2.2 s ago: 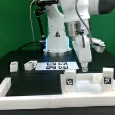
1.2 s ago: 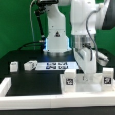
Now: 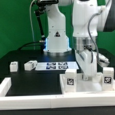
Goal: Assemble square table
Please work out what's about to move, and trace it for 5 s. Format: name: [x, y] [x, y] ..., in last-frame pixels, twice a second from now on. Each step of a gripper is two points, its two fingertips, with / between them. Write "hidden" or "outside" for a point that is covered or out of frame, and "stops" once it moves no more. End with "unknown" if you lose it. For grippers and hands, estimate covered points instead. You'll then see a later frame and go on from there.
white square tabletop with attached legs: [88, 85] [82, 84] [75, 82] [69, 80] [70, 80] [70, 79] [67, 78] [64, 78] [63, 78] [72, 81] [83, 83]
gripper: [85, 78]/[85, 79] [85, 78]/[85, 79] [64, 76]/[64, 76] [57, 76]/[58, 77] [49, 77]/[50, 77] [48, 79]/[49, 79] [50, 80]/[52, 80] [52, 82]/[53, 82] [68, 89]/[67, 88] [70, 90]/[70, 89] [84, 94]/[84, 93]

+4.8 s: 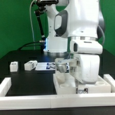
white square tabletop with attached legs: [80, 83] [87, 83] [87, 84] stops
gripper: [79, 94]/[78, 93] [85, 94]/[84, 93] [84, 93]/[82, 90] [84, 93]/[80, 86] [84, 93]/[80, 86] [74, 66]/[74, 62] [69, 65]/[74, 62] [35, 52]/[50, 50] [35, 52]/[52, 52] [23, 56]/[39, 56] [23, 57]/[39, 58]

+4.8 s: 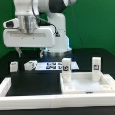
white table leg with tags: [31, 65] [31, 65] [31, 65] [31, 65] [31, 65] [31, 65] [31, 65] [32, 60] [33, 55] [34, 52] [40, 44]
gripper: [23, 57]/[38, 58] [22, 58]/[37, 57] [23, 58]/[37, 57] [20, 60]/[33, 60] [23, 61]/[35, 62] [25, 63]/[36, 64] [28, 63]/[33, 64] [28, 63]/[33, 64] [31, 50]/[37, 50] [31, 51]/[38, 50] [38, 40]/[46, 39]

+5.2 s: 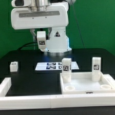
white table leg with tags: [42, 41] [69, 38] [81, 39] [85, 45] [90, 55] [97, 64] [105, 71] [108, 73] [108, 74] [108, 75] [108, 75]
gripper: [38, 40]/[46, 40] [62, 35]/[71, 35] [77, 38]/[86, 37] [97, 53]/[106, 52] [96, 53]/[106, 53] [90, 61]/[100, 61] [101, 68]/[111, 68] [104, 71]/[113, 71] [103, 72]/[112, 72] [99, 72]/outside [97, 71]/outside

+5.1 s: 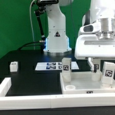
white square tabletop with attached legs: [87, 84] [87, 84] [86, 83] [85, 83] [86, 84] [87, 85] [88, 86] [88, 86] [88, 86] stops
white table leg with tags: [108, 75] [108, 75] [106, 75] [103, 75] [105, 76] [107, 77] [109, 78] [109, 78] [109, 78] [107, 78] [106, 79]
gripper: [97, 71]/outside [98, 68]/outside [93, 68]/[114, 68] [99, 68]/[109, 69] [99, 69]/[108, 70] [103, 71]/[106, 73] [101, 70]/[110, 73] [97, 70]/outside [100, 70]/outside [104, 70]/[112, 72] [101, 71]/[104, 74]

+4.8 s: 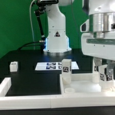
white table leg with tags: [106, 79] [106, 79] [108, 79] [108, 79] [108, 79] [107, 79] [108, 79] [108, 79] stops
gripper: [101, 72]/[107, 74] [105, 71]/[104, 74] [104, 70]/[105, 75] [102, 68]/outside [100, 69]/outside [106, 70]/[113, 72] [111, 71]/[112, 74] [113, 71]/[114, 75] [108, 70]/outside [100, 71]/outside [103, 72]/outside

